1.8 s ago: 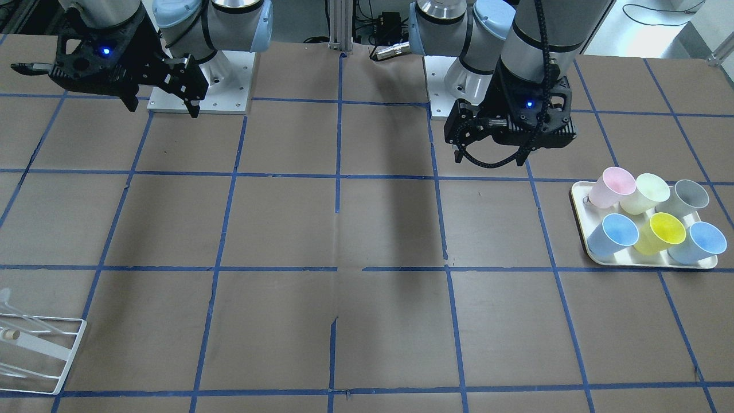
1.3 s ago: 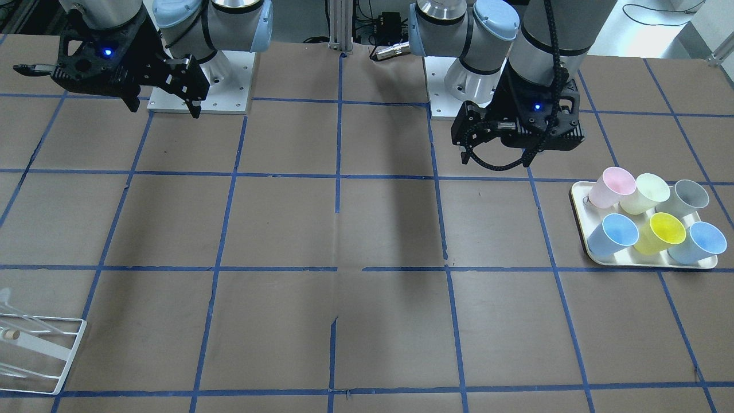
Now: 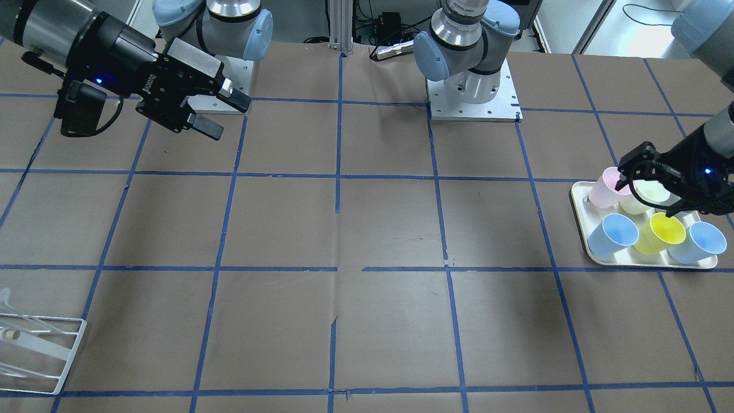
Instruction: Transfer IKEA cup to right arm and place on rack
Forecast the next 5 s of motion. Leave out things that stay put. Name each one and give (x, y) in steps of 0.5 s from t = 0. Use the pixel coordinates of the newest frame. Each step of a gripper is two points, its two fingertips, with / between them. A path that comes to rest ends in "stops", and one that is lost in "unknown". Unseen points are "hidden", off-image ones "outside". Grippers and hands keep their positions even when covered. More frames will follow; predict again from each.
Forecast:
yellow cup: (661, 233) (661, 233) (661, 233) (661, 233) (661, 232) (663, 231) (664, 229) (643, 202) (596, 160) (515, 128) (463, 124)
robot's left gripper: (664, 212)/(617, 188) (689, 238)/(649, 210) (695, 248)/(662, 217) (691, 252)/(660, 222) (683, 259)/(654, 229) (667, 249)/(661, 243) (671, 246)/(670, 245) (676, 225)/(675, 224) (604, 170)/(603, 169) (516, 136)/(515, 135) (464, 136)/(464, 135)
robot's right gripper: (246, 109)/(222, 134) (261, 100)/(246, 134) (270, 95)/(266, 130) (267, 90)/(271, 128) (268, 91)/(273, 129) (268, 92)/(274, 129) (270, 94)/(276, 130) (270, 95)/(276, 131) (268, 88)/(274, 131) (265, 83)/(278, 128) (268, 89)/(282, 130)

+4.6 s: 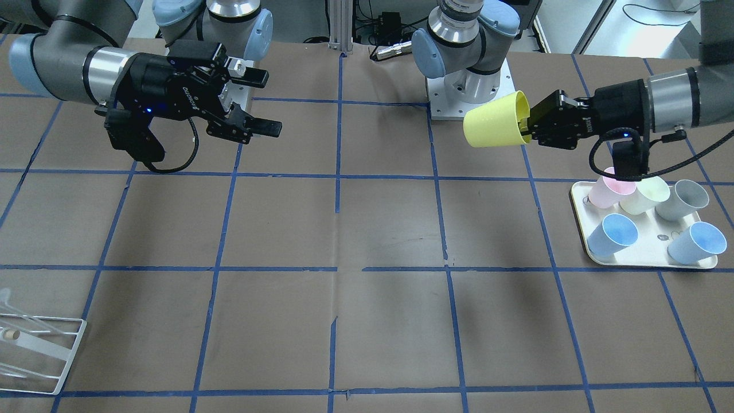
yellow cup: (497, 122) (454, 124) (415, 120) (379, 113) (346, 105) (339, 102) (334, 99) (335, 96) (323, 103) (312, 110) (275, 135)
robot's left gripper: (502, 134)/(502, 134) (456, 137)/(456, 136) (404, 135)/(404, 134) (367, 129)/(367, 128) (348, 122)/(348, 120) (338, 116)/(338, 115) (335, 115)/(335, 114) (334, 117)/(334, 110) (349, 127)/(347, 94) (412, 136)/(408, 103) (458, 122)/(439, 92)
robot's right gripper: (266, 83)/(279, 128) (269, 90)/(283, 130) (280, 99)/(293, 135) (301, 102)/(311, 134) (308, 88)/(321, 120) (312, 83)/(325, 112) (319, 86)/(328, 107) (319, 83)/(329, 104) (318, 84)/(328, 105) (301, 92)/(314, 112) (258, 130)/(268, 145)

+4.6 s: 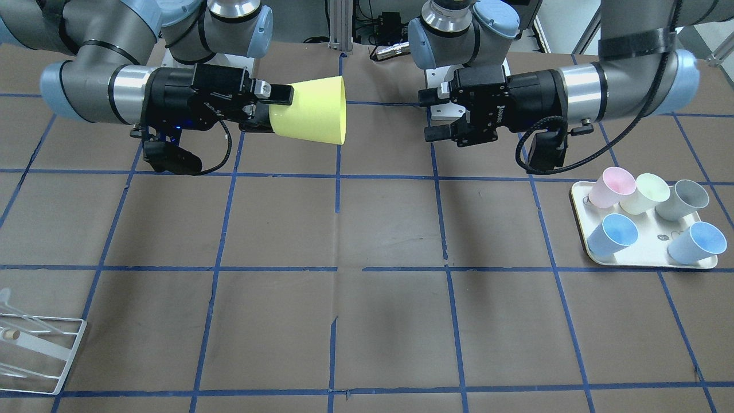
yellow cup: (310, 111) (266, 142) (222, 173) (170, 201) (90, 217) (28, 235) (21, 257) (13, 280) (14, 294) (19, 300) (24, 302)
robot's left gripper: (423, 133)/(417, 101) (466, 123)/(442, 93) (486, 132)/(445, 112) (518, 134)/(468, 124) (527, 161)/(471, 154) (513, 162)/(458, 160) stops
robot's right gripper: (291, 96)/(305, 116) (256, 141)/(262, 154) (233, 180)/(224, 182) (182, 186)/(156, 184) (106, 193)/(65, 192) (40, 222)/outside (22, 249)/outside (16, 265)/outside (19, 278)/outside (29, 288)/outside (35, 291)/outside

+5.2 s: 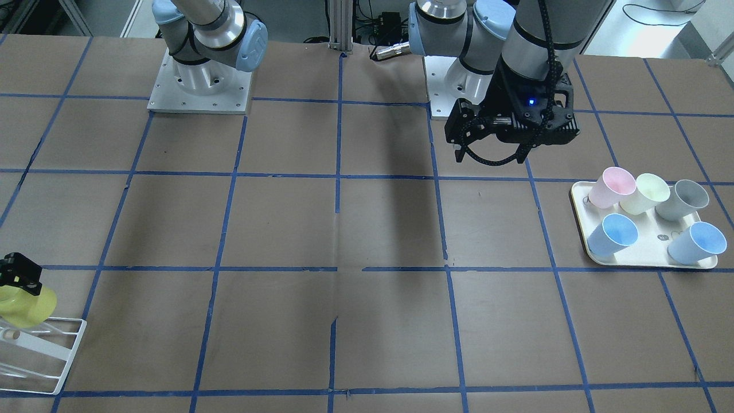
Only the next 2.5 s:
robot's right gripper: (36, 290)/outside (32, 271)/outside (76, 193)/(18, 192) (164, 147)/(108, 145) (202, 118)/(150, 115) (207, 108)/(155, 107)

